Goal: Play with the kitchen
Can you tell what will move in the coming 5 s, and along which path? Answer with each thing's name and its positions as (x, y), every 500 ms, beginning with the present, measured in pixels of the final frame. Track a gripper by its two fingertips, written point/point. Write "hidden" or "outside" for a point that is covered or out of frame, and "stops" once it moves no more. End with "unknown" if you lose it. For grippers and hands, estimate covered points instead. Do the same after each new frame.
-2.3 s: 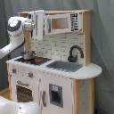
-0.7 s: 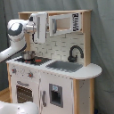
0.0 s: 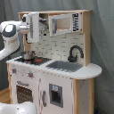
gripper: (46, 21)/(47, 33) (36, 19)/(37, 31) (24, 19)/(28, 31) (16, 23)/(20, 34) (6, 27)/(12, 36) (1, 33)/(8, 41) (0, 40)/(7, 48) (2, 47)/(9, 55) (3, 53)/(10, 60) (1, 57)/(8, 65) (2, 60)/(8, 69)

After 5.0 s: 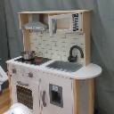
gripper: (2, 60)/(8, 69) (4, 63)/(9, 72) (6, 66)/(11, 76) (9, 71)/(13, 81) (13, 74)/(15, 84) (17, 78)/(19, 88) (25, 81)/(26, 91) (25, 80)/(25, 90) (27, 79)/(27, 88) (26, 84)/(26, 84) (24, 84)/(24, 84)

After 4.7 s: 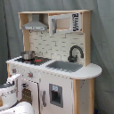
white toy oven door: (25, 97) (23, 98) (20, 99) (18, 100) (15, 100) (12, 100) (11, 100) (12, 100) (15, 100) (17, 100) (18, 100)
gripper: (25, 84)/(25, 84) (23, 85)/(23, 85) (19, 86)/(19, 86) (16, 86)/(16, 86) (13, 87)/(13, 87) (10, 87)/(10, 87) (9, 87)/(9, 87) (8, 83)/(9, 92) (5, 84)/(7, 93) (4, 79)/(7, 89) (4, 74)/(7, 85)

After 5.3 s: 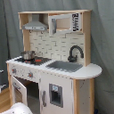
white toy oven door: (19, 99) (20, 99) (22, 99) (23, 98) stops
gripper: (4, 71)/(6, 82) (3, 67)/(5, 78) (2, 65)/(5, 76) (5, 66)/(7, 77) (10, 69)/(11, 80) (10, 71)/(11, 82) (10, 72)/(12, 83) (11, 74)/(13, 84) (13, 75)/(15, 85) (14, 77)/(16, 86) (15, 78)/(17, 88)

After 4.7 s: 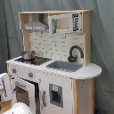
white toy oven door: (23, 98) (23, 98) (23, 98) (23, 98) (23, 98) (18, 100) (15, 100) (13, 100) (12, 100) (13, 100) (17, 100)
gripper: (14, 77)/(16, 87) (16, 78)/(17, 88) (19, 80)/(21, 90) (23, 81)/(24, 90) (24, 86)/(24, 86) (18, 86)/(18, 86) (15, 87)/(15, 87) (12, 87)/(12, 87) (10, 83)/(12, 92) (10, 83)/(11, 92) (9, 81)/(11, 90)

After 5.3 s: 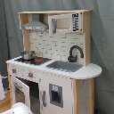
gripper: (8, 77)/(10, 87) (7, 74)/(10, 84) (7, 70)/(10, 81) (7, 67)/(9, 77) (6, 64)/(8, 74) (7, 62)/(9, 72) (8, 61)/(10, 71) (9, 61)/(11, 70) (10, 62)/(11, 70) (10, 63)/(11, 71) (10, 64)/(12, 71)

